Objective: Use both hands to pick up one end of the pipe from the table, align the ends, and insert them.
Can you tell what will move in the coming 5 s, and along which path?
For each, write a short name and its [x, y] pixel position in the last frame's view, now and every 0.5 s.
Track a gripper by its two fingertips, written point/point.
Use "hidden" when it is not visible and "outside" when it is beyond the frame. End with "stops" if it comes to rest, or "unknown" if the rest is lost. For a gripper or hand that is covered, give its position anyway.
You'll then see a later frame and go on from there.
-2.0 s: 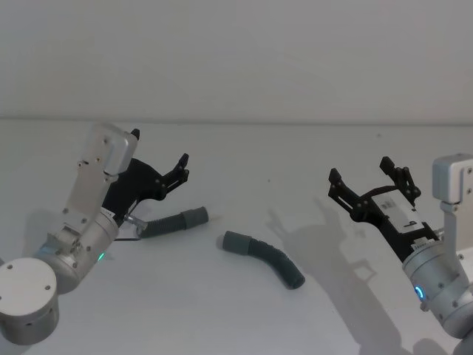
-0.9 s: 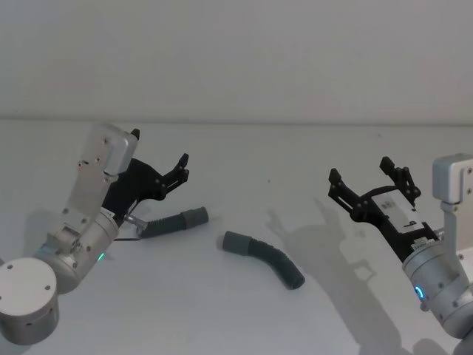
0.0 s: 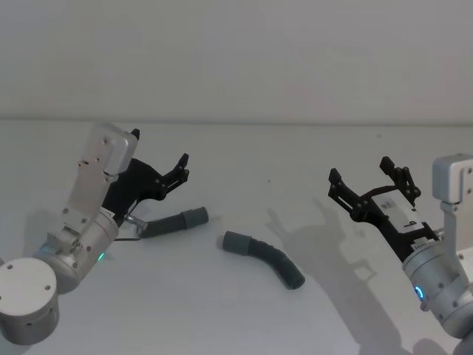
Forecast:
robot's left gripper: [138, 130]/[185, 156] [143, 129]/[189, 155] [170, 129]/[211, 160] [175, 135]/[211, 169] [162, 144]/[195, 176] [169, 160]/[199, 192] [175, 175]/[202, 209] [180, 186]/[204, 222] [173, 189]/[198, 226] [164, 189]/[190, 224] [164, 199]/[189, 231]
robot's right gripper: [333, 173]/[383, 160] [332, 170]/[380, 157] [322, 174]/[366, 154] [319, 190]/[357, 163] [318, 196]/[353, 168] [311, 202]/[344, 173] [299, 213]/[328, 183] [288, 219]/[315, 187] [277, 224]/[303, 191] [272, 229]/[297, 196] [272, 234]/[297, 201]

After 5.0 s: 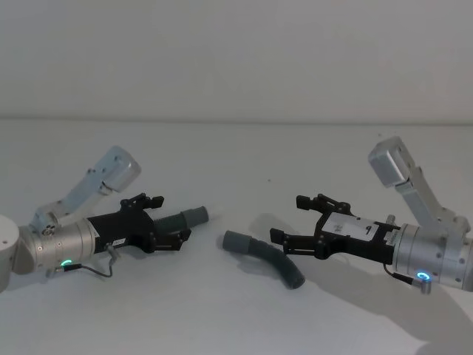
robot's right gripper: [272, 234]/[297, 201] [272, 240]/[297, 208] [269, 248]/[293, 215] [262, 258]/[287, 224] [258, 260]/[283, 227] [252, 264]/[277, 229] [249, 271]/[274, 236] [247, 274]/[271, 238] [251, 267]/[265, 245] [256, 261]/[262, 252] [256, 261]/[262, 252]

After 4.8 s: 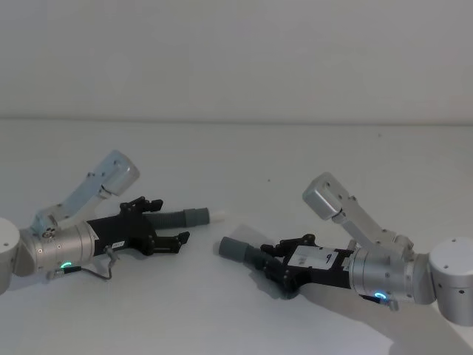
curved gray corrugated hose: [259, 263] [259, 263] [259, 263] [259, 263] [259, 263] [259, 263] [259, 263] [259, 263] [263, 261] [279, 252] [296, 243]
robot's left gripper: [162, 202]/[187, 235] [164, 204]/[186, 233] [165, 205]/[186, 232] [166, 206]/[184, 230] [167, 208]/[183, 229] [168, 209]/[182, 227] [169, 211]/[180, 225] [170, 213]/[178, 224] [170, 213]/[178, 223] [168, 207]/[175, 219] [165, 197]/[171, 212]
robot's right gripper: [256, 261]/[262, 252] [256, 261]/[262, 252] [256, 261]/[262, 252] [256, 261]/[262, 252] [256, 261]/[262, 252] [256, 261]/[262, 252] [256, 261]/[262, 252] [256, 261]/[262, 252] [256, 261]/[262, 251] [271, 255]/[277, 244] [301, 241]/[308, 230]

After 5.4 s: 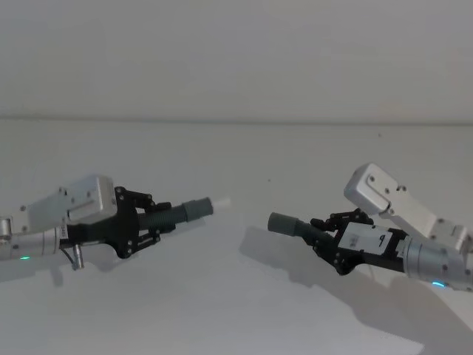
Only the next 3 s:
gray hose with white connector: [182, 213] [188, 229] [192, 231] [194, 234] [196, 236] stops
curved gray corrugated hose: [309, 236] [302, 227] [291, 229] [288, 234] [284, 238] [283, 240] [282, 242]
robot's left gripper: [171, 206]/[174, 223] [178, 220]/[179, 238] [182, 222]/[183, 240] [185, 224]/[186, 242] [187, 228]/[187, 246] stops
robot's right gripper: [306, 237]/[313, 225] [301, 229]/[306, 216] [290, 232]/[295, 219] [286, 240]/[291, 227] [284, 242]/[288, 229] [282, 245]/[286, 232] [281, 246]/[285, 232]

